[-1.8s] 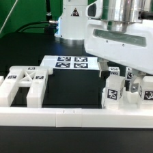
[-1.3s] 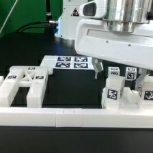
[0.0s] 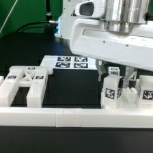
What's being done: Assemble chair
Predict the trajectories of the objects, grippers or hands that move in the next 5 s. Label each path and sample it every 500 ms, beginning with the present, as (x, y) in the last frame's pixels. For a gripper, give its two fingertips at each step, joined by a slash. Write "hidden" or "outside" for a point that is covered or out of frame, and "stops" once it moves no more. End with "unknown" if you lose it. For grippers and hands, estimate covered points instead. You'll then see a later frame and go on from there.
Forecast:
white chair leg: (112, 92) (111, 92) (114, 90) (109, 88) (106, 88) stops
white chair seat: (127, 101) (127, 99) (128, 99) (125, 99) (122, 99) stops
gripper: (107, 82)/(120, 86) (106, 82)/(114, 86) (110, 81)/(113, 85) (109, 79)/(105, 83) (108, 76)/(103, 84) (110, 70)/(112, 80) (110, 68)/(113, 77) (99, 66)/(118, 75) (91, 66)/(119, 74) (95, 66)/(126, 73) (95, 64)/(129, 68)

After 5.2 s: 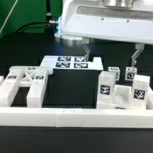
white chair leg: (106, 88) (106, 88) (106, 88) (106, 88) (106, 88) (106, 88) (106, 88) (105, 89) (104, 89) (100, 87) (87, 65)
white chair seat: (122, 99) (122, 99) (122, 99) (122, 99) (122, 99) (122, 99) (122, 99) (121, 99) (120, 99) (116, 98) (103, 82)
gripper: (93, 61)/(127, 65) (92, 60)/(125, 64) (91, 60)/(123, 63) (89, 62)/(118, 64) (89, 65)/(118, 67) (90, 80)/(118, 84) (88, 82)/(116, 87) (84, 91)/(112, 97) (84, 94)/(107, 99) (95, 95)/(97, 96) (85, 77)/(86, 77)

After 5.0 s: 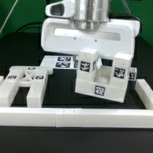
white chair leg: (87, 65) (82, 65) (80, 63) (80, 70) (78, 80) (74, 86) (72, 88) stops
white chair seat: (103, 82) (99, 79) (97, 71) (96, 70) (95, 71) (94, 75) (95, 76) stops
gripper: (85, 77)/(86, 77) (80, 71)/(82, 71) (78, 62)/(79, 62) (74, 64)/(75, 64) (76, 64)/(77, 64) (69, 71)/(79, 71) (54, 71)/(79, 72) (47, 58)/(74, 60) (44, 52)/(73, 55) (24, 68)/(54, 66) (17, 71)/(47, 71)

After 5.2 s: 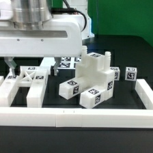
white chair backrest: (26, 84) (26, 84) (26, 84) (26, 84) (26, 84) (26, 83) (26, 82) (26, 72) (27, 51) (42, 42) (60, 35)
gripper: (19, 75)/(50, 75) (24, 82)/(54, 82) (23, 88)/(52, 86) (21, 92)/(50, 91) (23, 97)/(51, 96) (23, 97)/(51, 97) (30, 97)/(42, 97) (33, 81)/(46, 80) (36, 57)/(49, 56) (36, 59)/(49, 58) (51, 47)/(62, 48)

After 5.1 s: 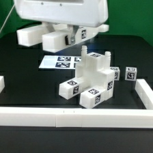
white chair leg: (72, 88) (72, 88) (72, 88) (72, 88) (72, 88) (72, 88) (72, 88) (71, 87) (69, 87) stops
white chair seat: (95, 76) (95, 76) (95, 76) (95, 76) (95, 76) (94, 76) (94, 76) (93, 76) (91, 75) (90, 75) (89, 76)
white chair backrest: (63, 33) (80, 34) (94, 36) (98, 39) (100, 41) (101, 44) (101, 47) (99, 52) (96, 58) (95, 60) (94, 60)
gripper: (56, 43)/(67, 44) (66, 42)/(76, 44) (90, 44)/(101, 47) (91, 47)/(102, 50) (93, 50)/(104, 53) (95, 51)/(106, 53) (95, 55)/(106, 58) (93, 61)/(104, 64) (91, 68)/(101, 71) (90, 68)/(101, 72) (80, 67)/(104, 74)

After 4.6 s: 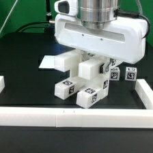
white chair leg: (68, 88) (67, 88) (67, 88) (67, 88) (67, 88) (67, 88) (67, 88) (67, 88) (67, 88) (68, 87) (72, 88)
white chair seat: (90, 76) (89, 76) (89, 76) (89, 76) (89, 76) (89, 76) (89, 76) (89, 76) (89, 76) (90, 76) (95, 80)
white chair backrest: (95, 60) (94, 60) (94, 60) (94, 60) (94, 60) (94, 60) (94, 60) (94, 60) (94, 60) (97, 60) (103, 62)
gripper: (88, 68)/(102, 72) (79, 67)/(103, 74) (76, 59)/(102, 65) (71, 49)/(100, 52) (65, 51)/(94, 48) (62, 49)/(90, 45) (61, 45)/(83, 38) (59, 47)/(80, 41) (57, 53)/(76, 47) (65, 57)/(84, 50) (74, 61)/(94, 55)

